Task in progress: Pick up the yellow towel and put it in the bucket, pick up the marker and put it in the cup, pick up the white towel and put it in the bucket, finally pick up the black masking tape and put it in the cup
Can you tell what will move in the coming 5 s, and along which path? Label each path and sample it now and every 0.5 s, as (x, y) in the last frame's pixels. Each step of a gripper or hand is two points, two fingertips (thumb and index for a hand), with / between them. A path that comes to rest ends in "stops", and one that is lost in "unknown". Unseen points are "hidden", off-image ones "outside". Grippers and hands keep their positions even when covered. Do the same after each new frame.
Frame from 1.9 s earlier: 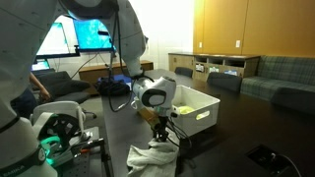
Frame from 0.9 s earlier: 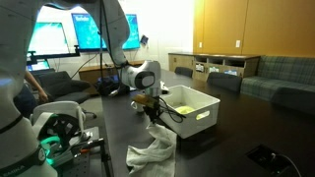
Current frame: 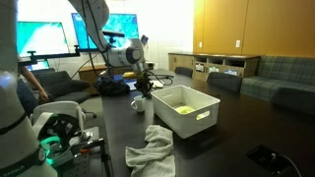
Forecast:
white towel: (153, 154) (153, 154) (153, 154) (153, 154) (153, 155) (153, 154) (153, 152) stops
gripper: (148, 97)/(146, 97) (148, 112)/(140, 110) (150, 126)/(141, 120) (154, 133)/(146, 125) (155, 139)/(148, 130) (155, 137)/(152, 134) (154, 132)/(152, 131) (152, 115)/(150, 114) (149, 99)/(147, 98) (141, 97)/(140, 96) (130, 124)/(126, 118)

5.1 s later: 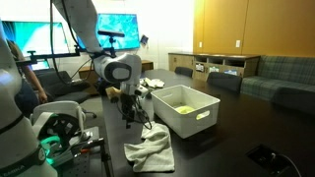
white towel: (152, 149) (152, 149) (153, 149) (155, 148) (157, 146) (159, 143) (153, 128) (146, 112) (139, 97) (141, 88) (143, 80)
human hand on the right: outside outside outside outside outside outside outside outside (11, 3)/(19, 7) (28, 8)/(35, 10) (45, 12)/(52, 13)
gripper: (129, 127)/(125, 120) (128, 146)/(126, 134) (137, 160)/(134, 146) (144, 164)/(140, 151) (146, 157)/(144, 154) (150, 145)/(149, 143) (152, 127)/(150, 126) (145, 101)/(145, 101) (133, 73)/(133, 73) (133, 55)/(133, 55) (135, 51)/(135, 51)

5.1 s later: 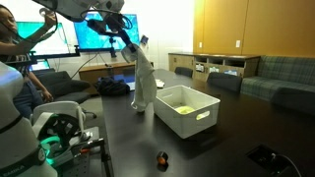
white towel: (143, 79) (144, 79) (155, 76) (173, 80) (180, 83) (186, 74) (185, 95) (183, 106) stops
human hand on the right: (47, 13)/(54, 14) (63, 20)/(70, 22) (79, 27)/(85, 29) (87, 30)/(93, 31) (87, 32)/(93, 33) (88, 40)/(93, 42) (79, 45)/(85, 45) outside outside outside outside
gripper: (135, 51)/(135, 51) (138, 52)/(138, 52) (146, 50)/(146, 50) (170, 59)/(170, 59) (187, 59)/(186, 60) (189, 51)/(188, 51) (186, 57)/(182, 58) (194, 58)/(182, 62) (197, 63)/(183, 67) (194, 82)/(181, 80) (184, 103)/(173, 97)

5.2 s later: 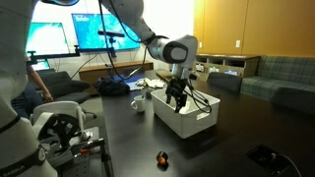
black tape roll with orange core: (162, 158) (162, 158) (162, 158) (163, 158) (163, 158) (164, 158) (166, 158) (168, 158) stops
gripper: (177, 113)/(168, 105) (154, 140)/(151, 126) (149, 148)/(150, 133) (152, 150)/(157, 135) (152, 155)/(158, 141) (156, 155)/(163, 141) (160, 155)/(166, 141) (161, 157)/(168, 143) (161, 158)/(168, 144) (162, 160)/(169, 146) (162, 163)/(169, 150)

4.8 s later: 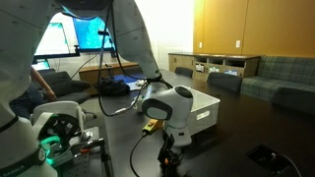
black tape roll with orange core: (169, 159) (167, 159) (167, 158) (163, 145) (156, 127) (147, 108) (143, 100) (142, 96) (141, 94) stops
human hand on the left: (55, 96)/(53, 101) (55, 97)/(53, 101) (54, 97)/(52, 101) (52, 97)/(50, 101) (49, 97)/(47, 101) (47, 97)/(44, 101) (46, 97)/(43, 101) stops
gripper: (162, 162)/(169, 148) (164, 163)/(169, 154) (165, 161)/(168, 157) (164, 152)/(166, 147) (154, 128)/(153, 125) (148, 111)/(145, 110) (147, 98)/(144, 98) (149, 94)/(145, 95) (143, 95)/(139, 96) stops

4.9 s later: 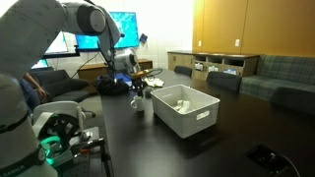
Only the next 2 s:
gripper: (142, 95)/(139, 96) (144, 95)/(140, 96) (146, 92)/(137, 96) (150, 87)/(139, 91) (155, 98)/(142, 101)

